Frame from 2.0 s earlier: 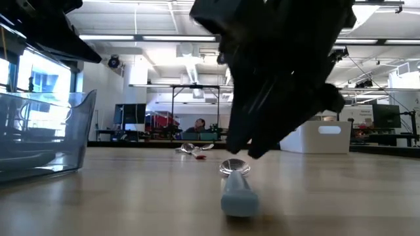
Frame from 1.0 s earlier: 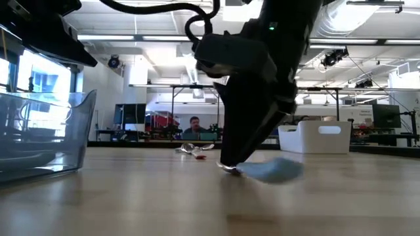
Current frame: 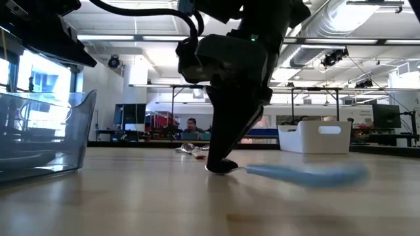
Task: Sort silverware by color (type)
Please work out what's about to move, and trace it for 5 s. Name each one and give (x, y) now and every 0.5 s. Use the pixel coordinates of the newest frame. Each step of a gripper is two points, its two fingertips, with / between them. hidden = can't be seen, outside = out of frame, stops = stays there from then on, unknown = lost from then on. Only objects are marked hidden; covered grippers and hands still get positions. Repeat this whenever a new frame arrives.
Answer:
blue-handled spoon: (292, 174) (264, 168) (232, 169) (228, 170) (201, 145) (128, 86) (55, 26) (20, 78) (7, 159) stops
robot's left gripper: (94, 63)/(94, 63) (92, 63)/(92, 63) (90, 68)/(90, 68) (91, 68)/(91, 68) (90, 69)/(90, 69) (87, 64)/(87, 64) (84, 63)/(84, 63) (83, 64)/(83, 64) (84, 64)/(84, 64) (91, 66)/(91, 65) (89, 88)/(89, 88)
robot's right gripper: (214, 163)/(214, 163) (202, 146)/(202, 146) (167, 75)/(167, 75) (187, 167)/(198, 164) (199, 189)/(202, 187) (150, 100)/(151, 100) outside outside outside (98, 26)/(98, 27) (208, 73)/(208, 73)

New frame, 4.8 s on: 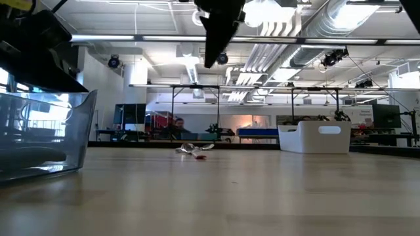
red-handled spoon: (194, 153) (194, 153) (194, 153) (194, 153) (194, 153) (185, 144) (259, 91) (351, 54) hidden hidden hidden
robot's left gripper: (87, 92)/(86, 92) (88, 85)/(88, 85) (86, 81)/(86, 81) (87, 79)/(87, 79) (87, 79)/(87, 79) (86, 80)/(86, 80) (86, 80)/(86, 80) (86, 79)/(86, 79) (85, 79)/(85, 79) (92, 77)/(92, 77) (102, 79)/(102, 79)
robot's right gripper: (208, 67)/(208, 67) (181, 107)/(181, 107) (195, 138)/(195, 138) (191, 142)/(204, 144) (187, 155)/(197, 155) (186, 147)/(187, 147) (234, 94)/(234, 94) outside outside outside (406, 54)/(412, 54)

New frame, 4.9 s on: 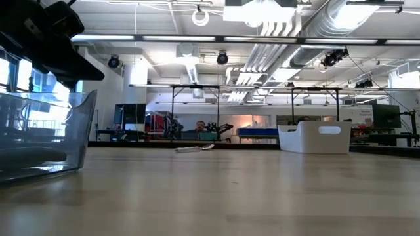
white-handled spoon: (194, 149) (194, 149) (194, 149) (194, 149) (194, 149) (205, 148) (209, 148) (210, 148) (211, 148) (216, 148) (236, 150)
robot's left gripper: (102, 77)/(102, 77) (103, 84)/(103, 84) (102, 84)/(102, 84) (102, 84)/(102, 84) (102, 85)/(102, 85) (101, 85)/(101, 85) (98, 86)/(98, 86) (96, 90)/(96, 90) stops
robot's right gripper: outside (242, 85)/(243, 85) (200, 114)/(200, 114) (188, 129)/(188, 129) (181, 139)/(181, 139) (194, 147)/(194, 147) (211, 144)/(211, 144) (209, 125)/(209, 125) (208, 145)/(217, 145) (216, 149)/(221, 149) (233, 150)/(234, 150)

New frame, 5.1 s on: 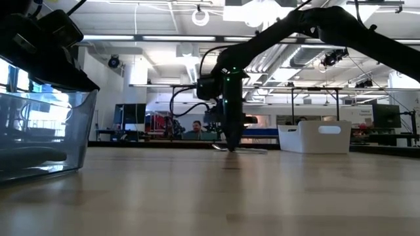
white-handled spoon: (240, 150) (263, 118) (286, 86) (294, 103) (301, 120) (305, 130) hidden hidden hidden hidden hidden
robot's left gripper: (97, 89)/(96, 89) (96, 90)/(96, 90) (92, 90)/(92, 90) (92, 90)/(92, 90) (99, 88)/(99, 88) (103, 84)/(103, 84) (104, 86)/(104, 86) (105, 87)/(105, 87) (91, 74)/(91, 74) (74, 78)/(72, 77) (43, 90)/(42, 89)
robot's right gripper: (232, 150)/(233, 150) (246, 98)/(246, 98) (282, 86)/(282, 86) (302, 122)/(302, 122) (299, 126)/(299, 126) (299, 127)/(300, 127) (303, 135)/(304, 135) (310, 131)/(313, 130) (272, 100)/(272, 100) (248, 60)/(248, 60) (194, 88)/(194, 88)

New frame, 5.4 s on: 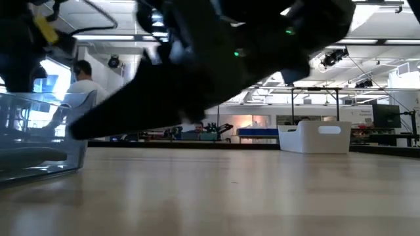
blue-handled spoon: (10, 157) (4, 156) stops
clear plastic bin: (42, 134) (33, 133) (26, 132) stops
metal spoon: hidden (56, 152) (56, 152) (56, 152) (56, 152) (57, 147) (58, 139) (60, 131) hidden hidden hidden
robot's left gripper: (27, 107)/(26, 106) (26, 109)/(26, 109) (35, 109)/(35, 109) (67, 116)/(69, 116) (54, 137)/(62, 136) (55, 152)/(63, 151) (51, 155)/(52, 155) (76, 136)/(76, 136) (75, 98)/(75, 98) (27, 36)/(27, 35) outside
robot's right gripper: (74, 133)/(74, 133) (2, 136)/(2, 136) (34, 127)/(34, 127) (168, 95)/(168, 95) (201, 22)/(201, 22) (205, 13)/(205, 13) (205, 14)/(205, 14) (206, 17)/(206, 17) (208, 24)/(208, 24) stops

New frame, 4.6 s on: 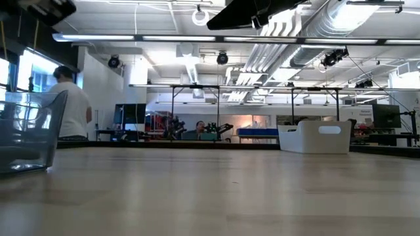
robot's left gripper: (11, 16)/(10, 16) outside outside outside outside (104, 27)/(104, 27) (132, 35)/(132, 35) (145, 32)/(145, 32) (140, 49)/(140, 49) (122, 66)/(122, 66) (115, 67)/(115, 67)
robot's right gripper: (209, 26)/(209, 26) (209, 27)/(209, 27) (208, 27)/(208, 27) (209, 27)/(209, 27) (223, 56)/(223, 56) (214, 61)/(214, 61) (222, 73)/(222, 73) (275, 71)/(275, 71) (305, 80)/(305, 80) (316, 76)/(316, 76) (320, 68)/(320, 68)

